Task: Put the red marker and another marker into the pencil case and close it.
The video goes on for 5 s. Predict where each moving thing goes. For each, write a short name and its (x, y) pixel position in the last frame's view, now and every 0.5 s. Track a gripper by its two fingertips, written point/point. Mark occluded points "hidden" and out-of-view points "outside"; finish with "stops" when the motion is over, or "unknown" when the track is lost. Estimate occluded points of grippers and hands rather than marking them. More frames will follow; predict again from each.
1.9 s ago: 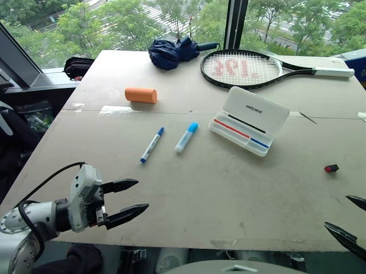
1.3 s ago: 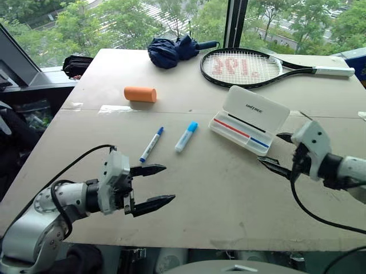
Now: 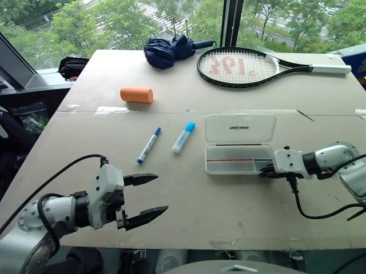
translucent white pencil case: (241, 144) (240, 142) (240, 139) (240, 137) (240, 137) (240, 138) (241, 143) stops
white marker with dark blue cap: (149, 146) (148, 143) (147, 141) (162, 137) (201, 131) (232, 135) (232, 151) (234, 152) (236, 153) (233, 150) (233, 150)
left gripper: (158, 176)/(169, 207) (152, 163)/(160, 181) (146, 149)/(152, 155) (158, 140)/(163, 142) (195, 132)/(200, 136) (224, 134)/(228, 139) (226, 149)/(229, 155) (227, 147)/(230, 155) (227, 141)/(232, 157) (209, 128)/(221, 142) (186, 136)/(202, 147)
right gripper: (261, 169)/(259, 175) (261, 161)/(255, 179) (260, 153)/(251, 184) (263, 150)/(251, 185) (270, 153)/(255, 186) (275, 157)/(257, 188) (281, 161)/(262, 190) (292, 167)/(269, 196) (311, 172)/(288, 199) (307, 170)/(285, 198) (301, 164)/(281, 193)

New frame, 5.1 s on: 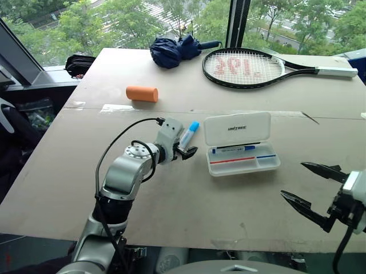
light blue highlighter: (188, 136) (177, 136) (228, 155) (239, 158) (236, 161) (235, 168) stops
small red and black marker piece: (333, 169) (332, 168) (335, 170) (331, 168) (334, 170) (334, 170) (334, 170) (333, 169) (331, 167) (331, 166) (283, 161)
left gripper: (182, 138)/(198, 148) (172, 137)/(180, 142) (219, 150)/(223, 160) (232, 152)/(238, 165) (228, 152)/(235, 174) (218, 148)/(222, 176) (219, 159)/(221, 197) (224, 166)/(224, 213) (228, 167)/(229, 222) (227, 164)/(231, 215) (195, 163)/(201, 202)
right gripper: (300, 163)/(280, 192) (300, 164)/(280, 192) (319, 174)/(297, 203) (328, 177)/(305, 207) (327, 173)/(304, 202) (340, 162)/(313, 184) (335, 164)/(318, 175) (336, 161)/(325, 172) (343, 155)/(334, 179) (328, 159)/(328, 173) (282, 156)/(281, 166)

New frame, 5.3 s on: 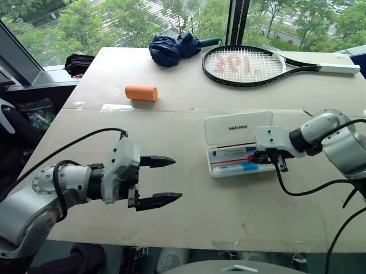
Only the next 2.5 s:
translucent white pencil case: (241, 145) (241, 145) (239, 145) (237, 147) (238, 155) (238, 160)
small red and black marker piece: (254, 158) (262, 161) (265, 162) (262, 162) hidden hidden
left gripper: (176, 162)/(183, 195) (170, 170)/(176, 203) (167, 175)/(173, 210) (168, 176)/(174, 211) (169, 176)/(176, 211) (172, 177)/(178, 212)
right gripper: (254, 154)/(252, 162) (262, 156)/(260, 164) (271, 139)/(270, 145) (267, 117)/(267, 121) (255, 140)/(255, 144) (248, 156)/(248, 160)

